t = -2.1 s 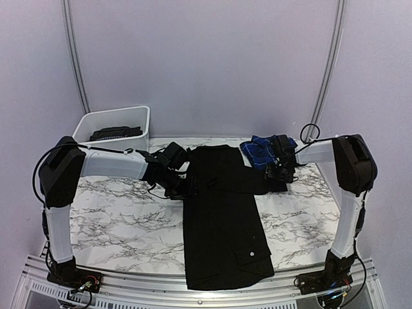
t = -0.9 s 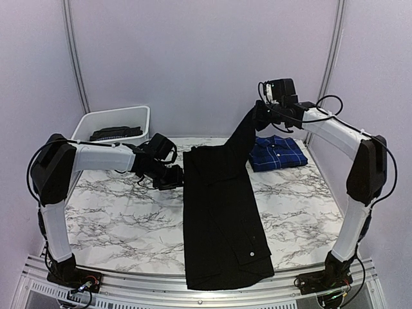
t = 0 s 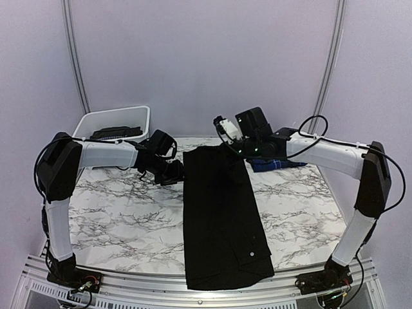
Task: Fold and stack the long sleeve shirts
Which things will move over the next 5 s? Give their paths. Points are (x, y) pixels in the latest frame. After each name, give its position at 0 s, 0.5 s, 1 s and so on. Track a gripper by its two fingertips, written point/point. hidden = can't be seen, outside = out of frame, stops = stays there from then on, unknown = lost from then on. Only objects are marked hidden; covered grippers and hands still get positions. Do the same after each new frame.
robot's left gripper: (177, 182)/(187, 179) (174, 187)/(184, 184) (174, 187)/(184, 185) (174, 192)/(185, 189) (183, 203)/(194, 202) (188, 208)/(199, 207) (188, 208)/(200, 207) (185, 211)/(196, 211) (177, 189)/(187, 187) (178, 161)/(189, 159) (179, 157)/(188, 155)
robot's right gripper: (216, 154)/(216, 154) (205, 207)/(205, 207) (200, 215)/(203, 213) (201, 221)/(210, 214) (211, 217)/(220, 213) (216, 222)/(220, 221) (212, 230)/(212, 230) (205, 247)/(212, 241) (224, 184)/(230, 183) (230, 170)/(238, 170) (226, 173)/(234, 173)

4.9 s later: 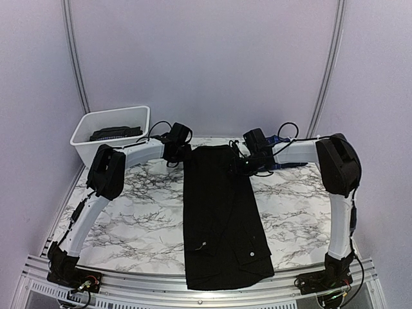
black long sleeve shirt: (223, 221) (223, 221) (222, 221) (220, 219) (219, 216) (219, 216) (216, 216) (210, 215) stops
robot's left gripper: (179, 157)/(188, 155) (185, 155)/(187, 155) (185, 154)/(185, 154) (183, 149)/(183, 149) (179, 142)/(191, 139) (200, 162)/(211, 161) (190, 203)/(200, 202) (180, 199)/(191, 198) (161, 224)/(172, 222) (160, 236)/(172, 235) (169, 241)/(175, 240)
robot's right gripper: (227, 173)/(235, 173) (223, 177)/(228, 177) (227, 175)/(227, 175) (226, 174)/(231, 174) (224, 167)/(226, 166) (221, 174)/(223, 173) (220, 173)/(224, 173) (220, 161)/(232, 161) (237, 219)/(249, 220) (241, 254)/(251, 256) (241, 251)/(247, 254)

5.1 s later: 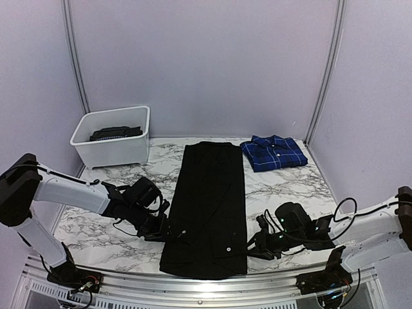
black long sleeve shirt: (208, 215) (208, 215) (208, 213) (207, 204) (209, 183) (209, 179) (206, 186) (204, 194) stops
robot's left gripper: (167, 240)/(176, 239) (166, 233)/(174, 232) (173, 238)/(173, 238) (177, 224)/(177, 224) (183, 184)/(183, 184) (183, 193)/(183, 193) (176, 212)/(177, 211) (165, 208)/(179, 199) (167, 234)/(181, 231) (178, 231)/(183, 229) (183, 203)/(183, 203)
robot's right gripper: (242, 250)/(248, 253) (243, 247)/(248, 251) (241, 248)/(241, 249) (235, 220)/(235, 220) (237, 180)/(237, 180) (233, 187)/(233, 187) (234, 204)/(234, 204) (231, 187)/(242, 191) (230, 216)/(242, 213) (233, 223)/(240, 221) (225, 194)/(225, 194)

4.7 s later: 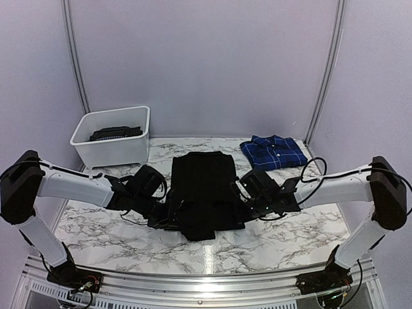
robot's left gripper: (183, 226)/(184, 226) (180, 189)/(181, 188) (177, 175)/(189, 164) (166, 186)/(177, 180) (191, 181)/(198, 178) (180, 180)/(189, 177) (161, 211)/(172, 209) (157, 227)/(168, 226) (164, 228)/(172, 228) (169, 228)/(169, 228) (168, 221)/(168, 221)
robot's right gripper: (233, 215)/(235, 214) (225, 184)/(225, 184) (224, 167)/(236, 167) (213, 180)/(222, 178) (223, 184)/(228, 185) (229, 185)/(236, 185) (238, 220)/(245, 219) (239, 226)/(245, 227) (238, 227)/(243, 227) (239, 224)/(239, 224) (239, 220)/(239, 220)

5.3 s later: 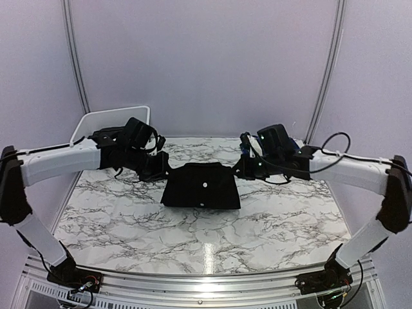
black long sleeve shirt: (202, 187) (202, 190) (204, 201) (207, 210) (207, 209) (207, 206) (205, 200) (197, 188) (191, 182) (196, 189) (200, 195)
robot's left gripper: (174, 175)/(174, 175) (180, 176)/(180, 176) (176, 201)/(176, 201) (175, 197)/(175, 197) (176, 195)/(176, 195) (177, 193)/(177, 193) (173, 184)/(173, 184) (165, 174)/(165, 174) (150, 179)/(150, 179) (155, 180)/(155, 180) (167, 181)/(167, 181)
robot's right gripper: (231, 171)/(231, 171) (227, 173)/(227, 173) (234, 191)/(236, 191) (241, 199)/(251, 202) (237, 201)/(242, 203) (241, 196)/(241, 196) (235, 175)/(235, 175) (224, 160)/(224, 160) (202, 142)/(202, 142) (206, 170)/(206, 170) (218, 176)/(221, 176)

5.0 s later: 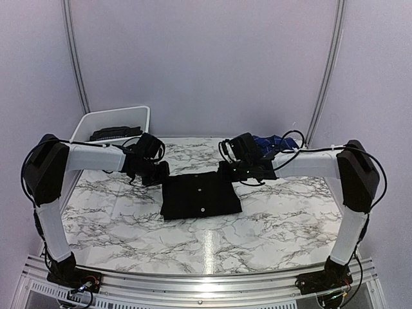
black long sleeve shirt: (200, 196) (201, 195) (203, 194) (203, 194) (203, 194) (210, 185) (236, 159) (262, 141) (263, 138) (283, 142) (286, 144)
blue plaid shirt: (274, 153) (274, 153) (274, 153) (274, 153) (274, 153) (274, 153) (274, 153) (274, 153) (275, 153) (286, 150) (286, 150)
robot's left gripper: (168, 180)/(168, 180) (167, 178)/(171, 177) (156, 183)/(170, 178) (164, 198)/(179, 194) (168, 200)/(180, 198) (181, 193)/(181, 193) (220, 156)/(220, 156) (244, 146)/(244, 146) (241, 144)/(242, 144) (237, 149)/(242, 144) (228, 152)/(242, 143)
robot's right gripper: (217, 175)/(219, 175) (194, 195)/(201, 193) (210, 176)/(225, 175) (230, 189)/(244, 190) (224, 196)/(237, 196) (228, 190)/(228, 190) (255, 155)/(255, 155) (283, 135)/(283, 135) (281, 131)/(281, 131) (303, 135)/(303, 135) (293, 136)/(311, 135)

